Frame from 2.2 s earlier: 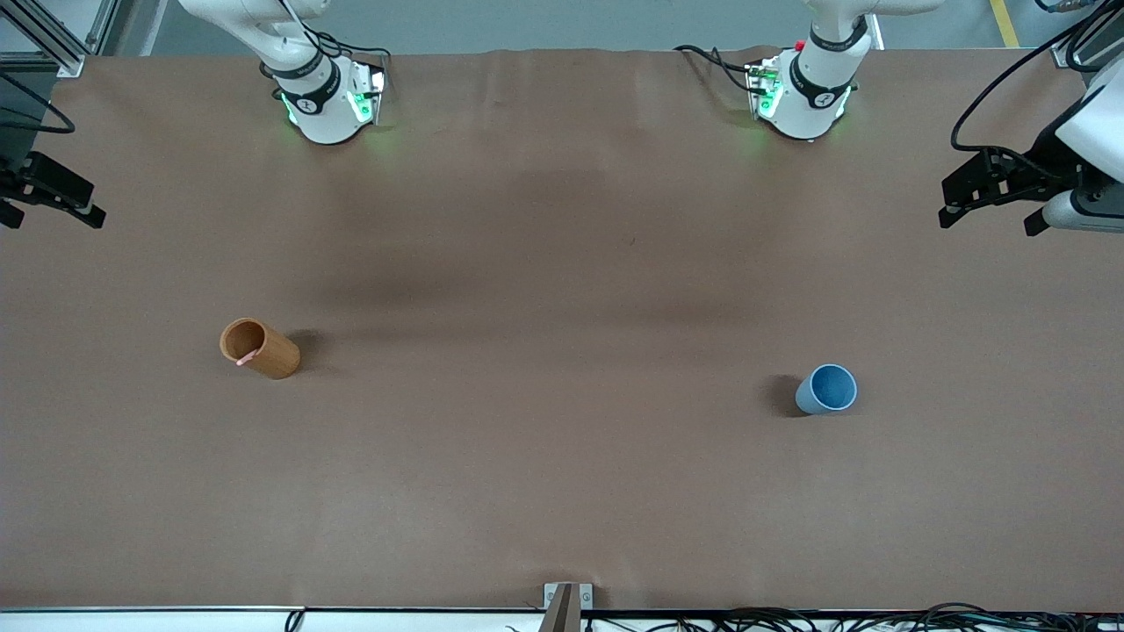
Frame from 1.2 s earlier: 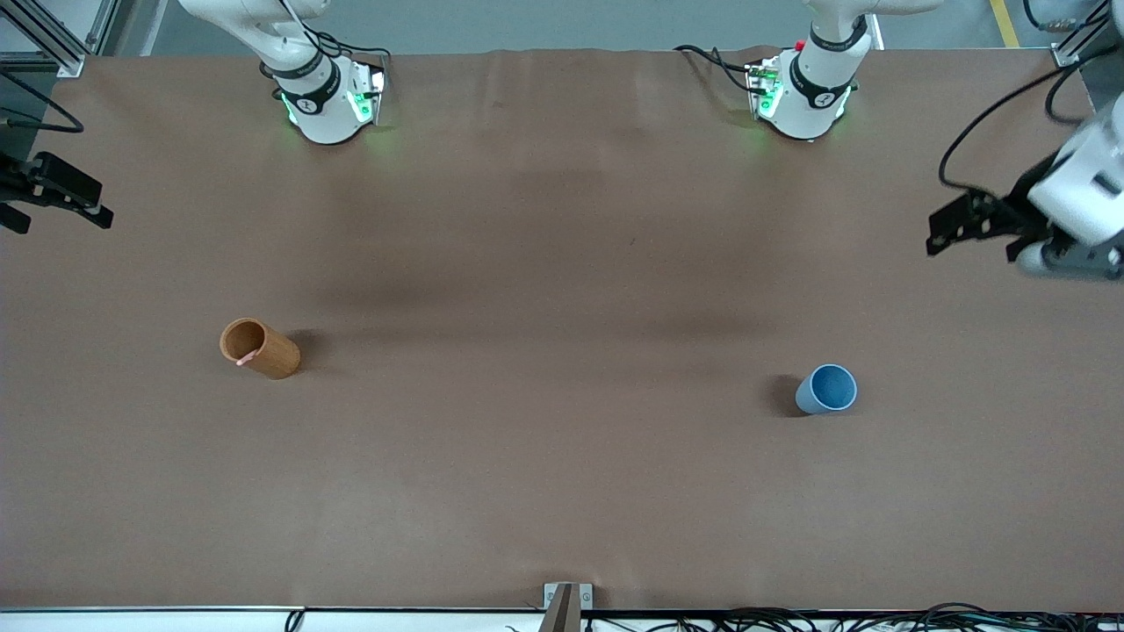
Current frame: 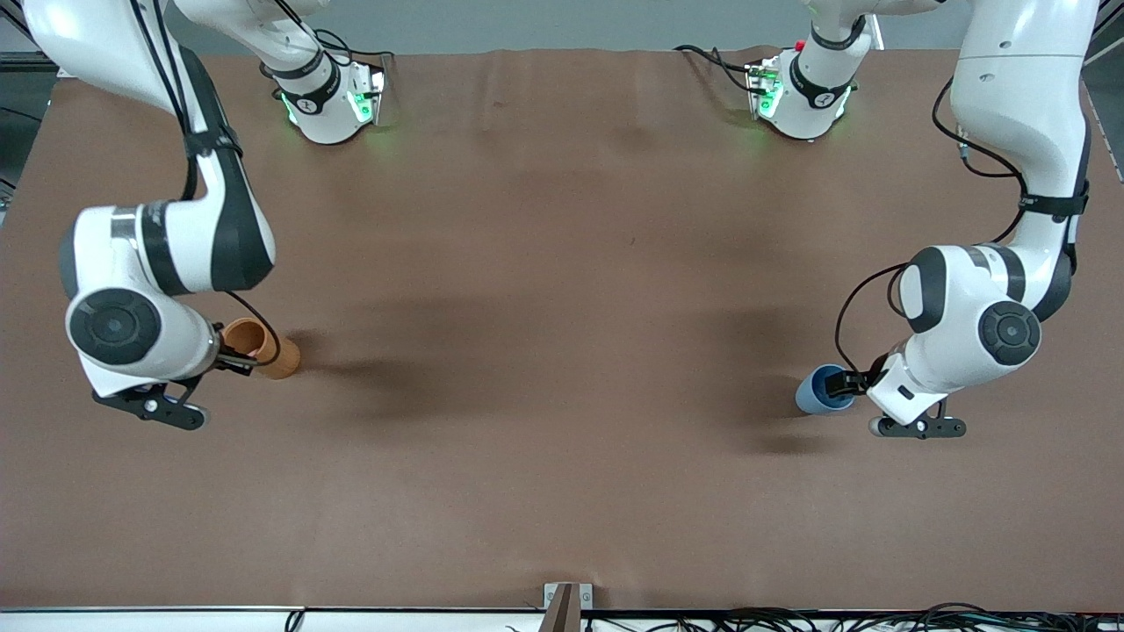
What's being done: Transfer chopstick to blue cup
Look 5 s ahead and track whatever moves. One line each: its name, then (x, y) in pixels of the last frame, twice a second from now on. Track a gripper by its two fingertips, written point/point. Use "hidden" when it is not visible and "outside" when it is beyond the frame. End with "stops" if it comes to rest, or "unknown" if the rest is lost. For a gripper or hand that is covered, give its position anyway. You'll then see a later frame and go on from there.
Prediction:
blue cup: (825, 390) (822, 394) (800, 391) (712, 365) (618, 337) (592, 329) stops
pink chopstick: (256, 355) hidden hidden hidden hidden (255, 355) (234, 359) (266, 324) (365, 312) (476, 308) (568, 302)
robot's left gripper: (832, 393)/(882, 394) (831, 398)/(861, 397) (839, 401)/(842, 401) (729, 364)/(731, 363) (633, 333)/(635, 332) (606, 325)/(608, 324) (600, 332)/(613, 327) (618, 343)/(666, 325) (760, 330)/(822, 318) (911, 275)/(987, 280) (920, 244)/(998, 251)
robot's right gripper: (195, 348)/(235, 361) (214, 360)/(240, 374) (223, 358)/(244, 369) (230, 358)/(243, 366) (233, 356)/(239, 360) (223, 360)/(229, 363) (187, 351)/(193, 355) (217, 293)/(225, 297) (374, 277)/(382, 277) (515, 289)/(523, 289) (559, 280)/(566, 280)

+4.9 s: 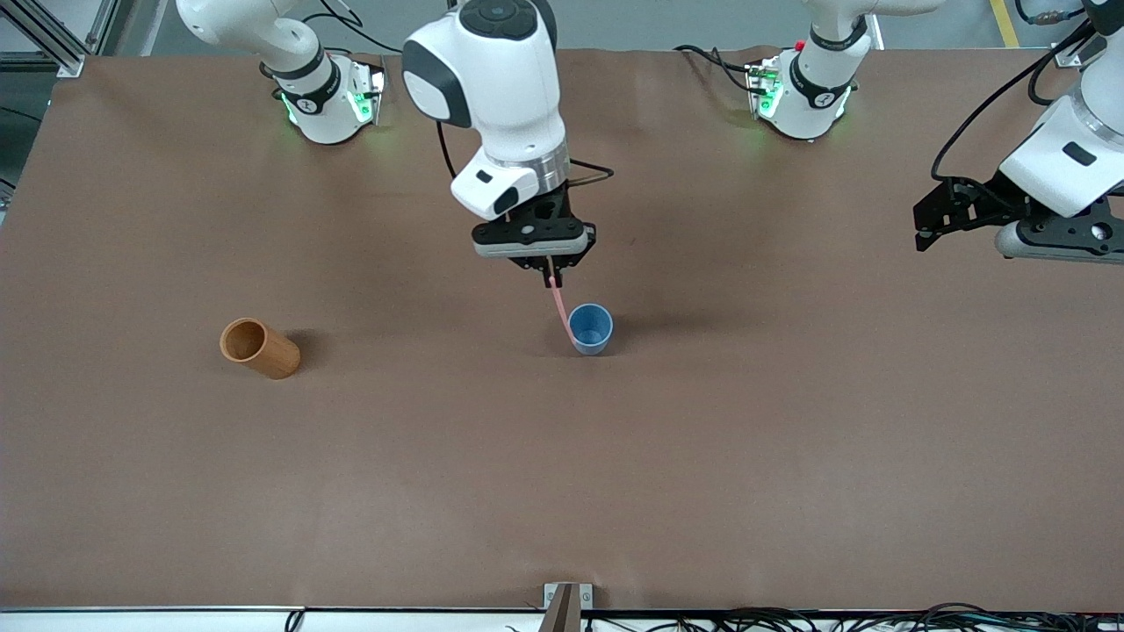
robot's right gripper: (552, 283)/(559, 283) (570, 277)/(577, 277) (560, 284)/(591, 282) (450, 295)/(515, 299) (230, 257)/(304, 267) (54, 217)/(128, 236) (36, 164)/(113, 177) outside/(56, 200) outside/(66, 197) stops

